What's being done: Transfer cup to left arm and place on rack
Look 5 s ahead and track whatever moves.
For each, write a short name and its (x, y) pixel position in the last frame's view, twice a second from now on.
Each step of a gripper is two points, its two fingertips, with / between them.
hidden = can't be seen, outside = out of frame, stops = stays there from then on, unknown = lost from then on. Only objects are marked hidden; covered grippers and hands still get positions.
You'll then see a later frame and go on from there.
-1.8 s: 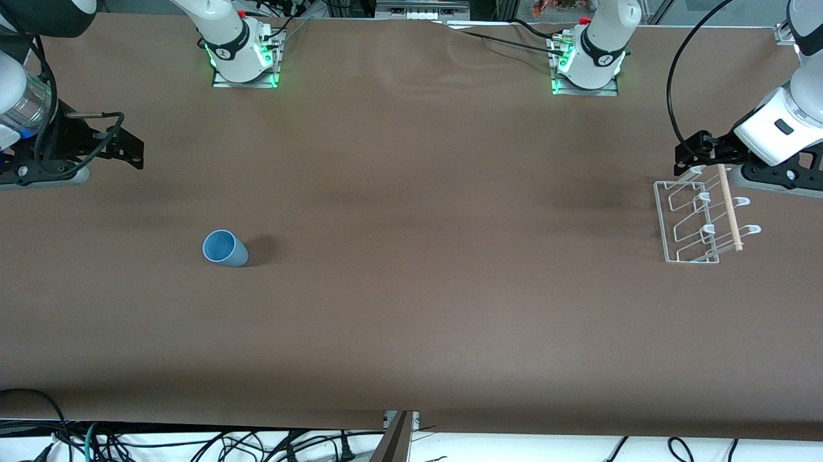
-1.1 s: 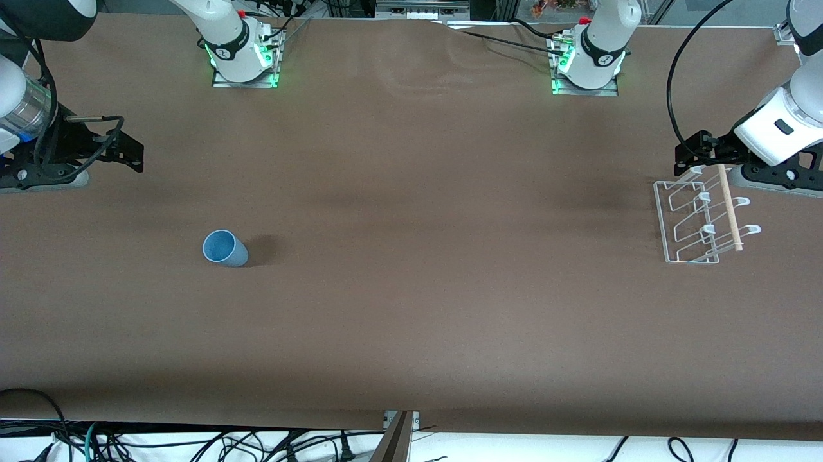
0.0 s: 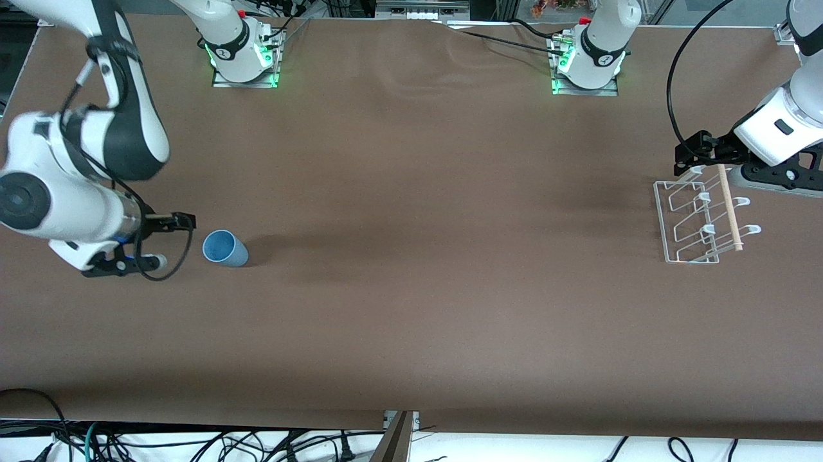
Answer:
blue cup: (225, 248) (225, 248) (225, 248) (225, 248) (234, 253) (258, 258) (349, 239) (425, 216) (474, 204) (489, 200) (491, 199)
robot's left gripper: (676, 172)/(727, 180) (676, 172)/(727, 180) (676, 172)/(727, 180) (676, 172)/(727, 180) (676, 172)/(727, 180) (676, 172)/(727, 180) (668, 175)/(717, 183) (650, 174)/(690, 198) (614, 181)/(634, 221) (566, 182)/(578, 228) (524, 185)/(533, 231)
robot's right gripper: (147, 231)/(190, 227) (173, 249)/(211, 246) (184, 247)/(220, 245) (197, 248)/(220, 247) (210, 249)/(212, 249) (236, 259)/(238, 259) (337, 238)/(339, 238) (409, 213)/(410, 213) (458, 199)/(460, 200) (474, 194)/(476, 195) (474, 195)/(476, 195)

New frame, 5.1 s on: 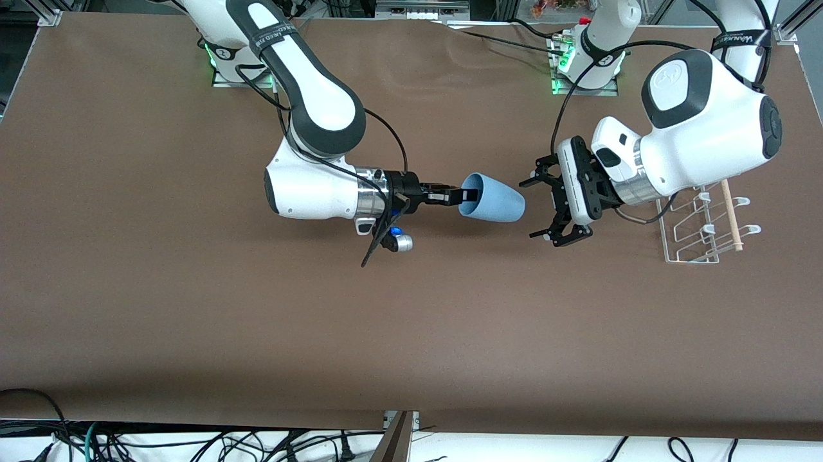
blue cup: (491, 199) (491, 199) (491, 199) (491, 199) (492, 199) (519, 193) (566, 185) hidden hidden (718, 175) (719, 175)
robot's left gripper: (522, 187)/(531, 233) (505, 179)/(510, 224) (497, 182)/(502, 224) (496, 188)/(500, 222) (498, 189)/(502, 223) (519, 181)/(521, 215) (576, 178)/(578, 211) (650, 158)/(655, 191) (700, 168)/(710, 199) (713, 161)/(730, 189) (719, 159)/(737, 186)
robot's right gripper: (474, 195)/(476, 195) (474, 195)/(476, 195) (474, 195)/(476, 195) (475, 194)/(476, 195) (457, 201)/(475, 206) (428, 216)/(450, 223) (355, 232)/(385, 234) (256, 249)/(296, 249) (152, 236)/(199, 241) (79, 192)/(129, 203) (75, 182)/(128, 186)

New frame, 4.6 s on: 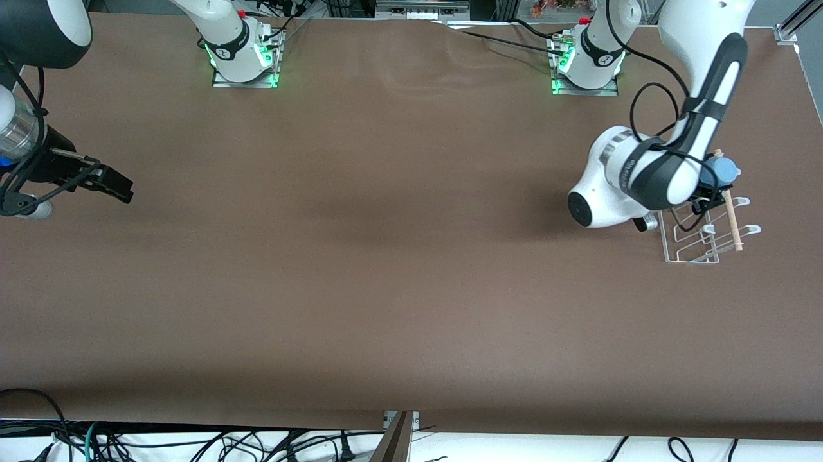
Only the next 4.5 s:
blue cup: (718, 175) (719, 176) (721, 176) (719, 178) (713, 180) hidden hidden hidden hidden (683, 207)
robot's left gripper: (712, 159)/(729, 186) (719, 160)/(737, 186) (719, 162)/(738, 187) (717, 166)/(736, 190) (710, 169)/(729, 191) (708, 170)/(730, 194) (700, 167)/(729, 192) (673, 162)/(716, 176) (638, 181)/(679, 182) (680, 193)/(728, 196)
robot's right gripper: (77, 188)/(127, 198) (78, 182)/(131, 184) (73, 182)/(127, 183) stops

